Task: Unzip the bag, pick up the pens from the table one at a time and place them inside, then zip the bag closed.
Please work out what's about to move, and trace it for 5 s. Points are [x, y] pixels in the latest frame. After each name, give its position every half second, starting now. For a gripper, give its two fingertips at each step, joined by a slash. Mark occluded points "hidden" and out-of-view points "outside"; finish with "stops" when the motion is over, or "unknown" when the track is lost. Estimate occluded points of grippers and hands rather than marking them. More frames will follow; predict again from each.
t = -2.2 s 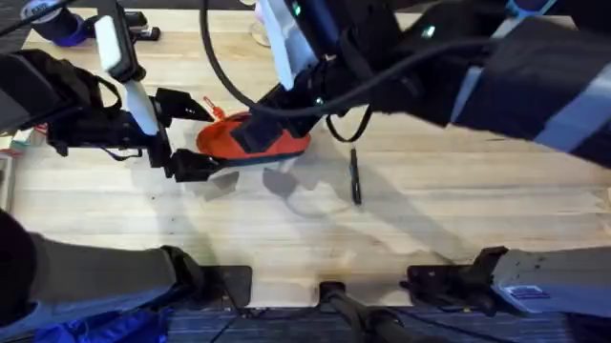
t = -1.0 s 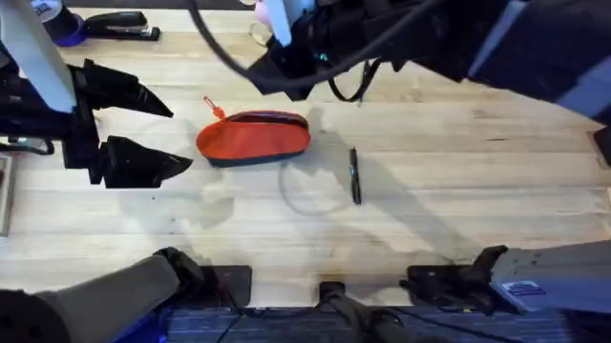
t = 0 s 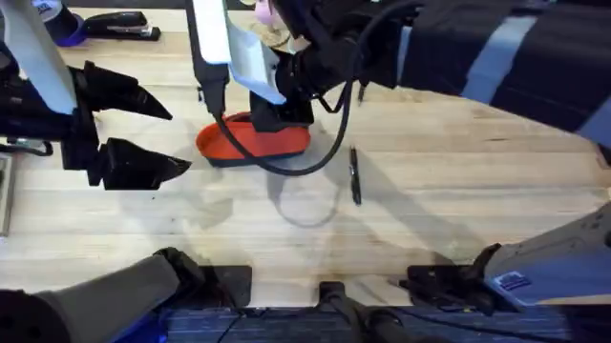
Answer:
robot's right gripper: [248, 117]/[248, 117] [250, 126]/[250, 126] [251, 110]/[251, 110] [256, 123]/[256, 123] [259, 145]/[256, 103] [259, 143]/[256, 98] [274, 134]/[273, 80] [304, 84]/[334, 49] [353, 33]/[400, 36] [358, 22]/[404, 34] [362, 32]/[407, 41]

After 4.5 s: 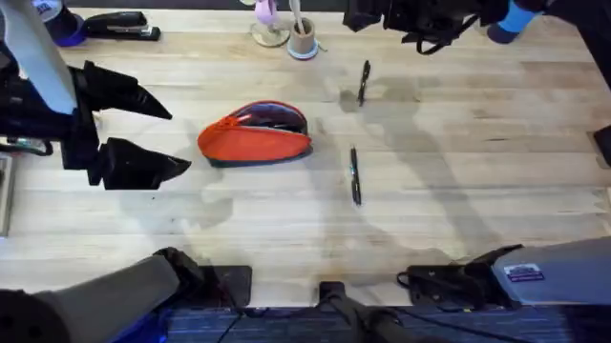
black pen: [364, 83] [364, 83] [364, 83] [364, 83] [364, 83] [364, 83] [364, 83] [363, 83] [363, 83] [368, 71] [370, 58]
robot's right gripper: [358, 22]/[404, 34] [362, 32]/[407, 41] [355, 62]/[393, 73] [346, 79]/[382, 90] [344, 80]/[379, 91] [343, 82]/[378, 92] [340, 87]/[377, 94] [350, 89]/[368, 92] [362, 90]/[362, 90] [362, 86]/[362, 86] [381, 57]/[381, 57]

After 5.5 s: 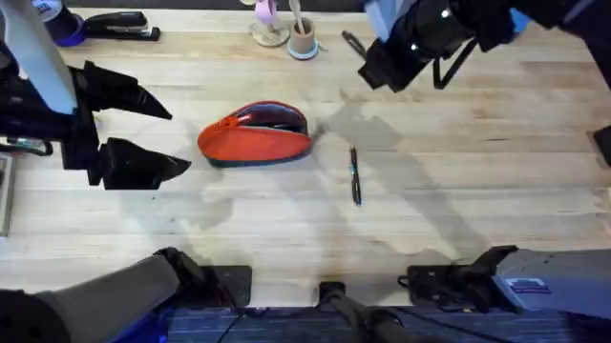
black pen: [364, 51] [336, 77] [308, 103] [294, 112] [282, 117] [271, 122] stops
robot's right gripper: [375, 69]/[375, 69] [358, 108]/[358, 108] [333, 109]/[333, 109] [321, 115]/[321, 115] [300, 118]/[300, 118] [278, 125]/[278, 125] [271, 141]/[265, 103] [273, 145]/[268, 101] [289, 142]/[299, 93] [314, 146]/[330, 97] [337, 129]/[366, 86]

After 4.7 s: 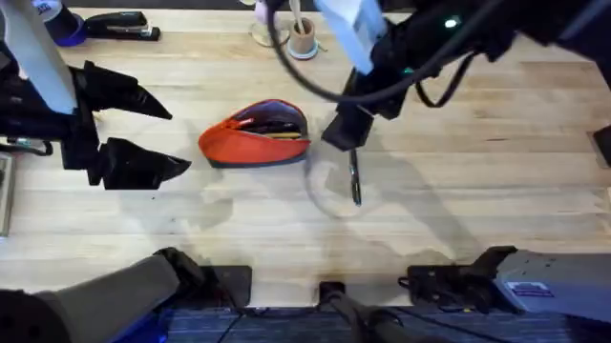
black pen with teal accent: [355, 175] [355, 175] [355, 175] [355, 175] [355, 175] [356, 175] [356, 175] [356, 175] [356, 173] [349, 137] [324, 108]
robot's right gripper: [328, 127]/[350, 80] [341, 143]/[373, 106] [348, 144]/[392, 132] [342, 143]/[386, 136] [337, 149]/[379, 146] [334, 145]/[375, 149] [332, 152]/[373, 152] [356, 151]/[357, 151] [356, 149]/[356, 149] [342, 108]/[343, 108] [309, 74]/[309, 74]

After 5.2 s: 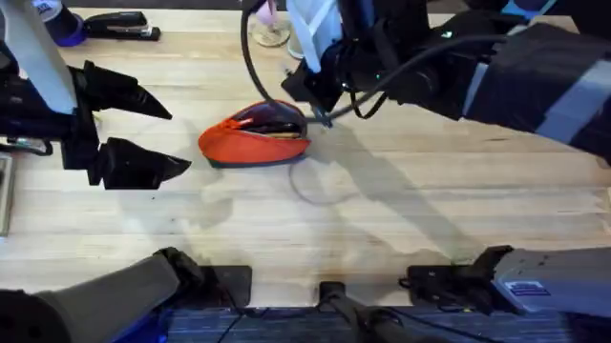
black pen with teal accent: [308, 99] [292, 113] [278, 125] [272, 129] [270, 131] [269, 131] [269, 131] hidden hidden hidden hidden
robot's left gripper: [172, 116]/[190, 157] [172, 116]/[190, 157] [172, 116]/[190, 157] [172, 116]/[190, 158] [172, 116]/[190, 157] [172, 116]/[190, 158] [172, 116]/[190, 157] [169, 111]/[188, 153] [163, 102]/[185, 145] [163, 105]/[183, 150] [166, 108]/[177, 161]
robot's right gripper: [287, 76]/[287, 76] [266, 99]/[266, 99] [252, 120]/[252, 120] [246, 126]/[246, 126] [246, 133]/[247, 112] [245, 145]/[249, 100] [237, 128]/[249, 79] [243, 134]/[263, 89] stops

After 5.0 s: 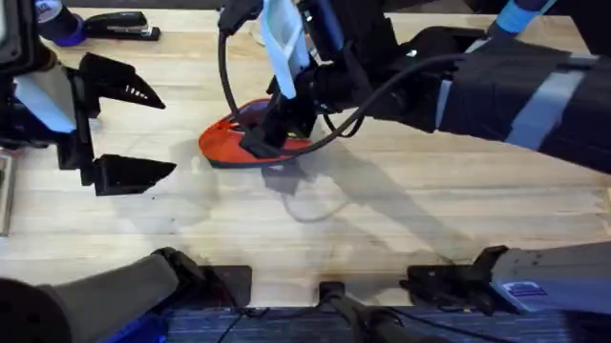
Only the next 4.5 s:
robot's left gripper: [166, 108]/[177, 161] [179, 115]/[186, 158] [188, 118]/[195, 155] stops
robot's right gripper: [242, 133]/[264, 90] [242, 132]/[264, 91] [228, 130]/[263, 107] [224, 127]/[263, 111] [222, 129]/[261, 120] [209, 126]/[247, 125] [188, 123]/[224, 123] [182, 125]/[217, 124] [179, 124]/[213, 120] [190, 96]/[225, 90]

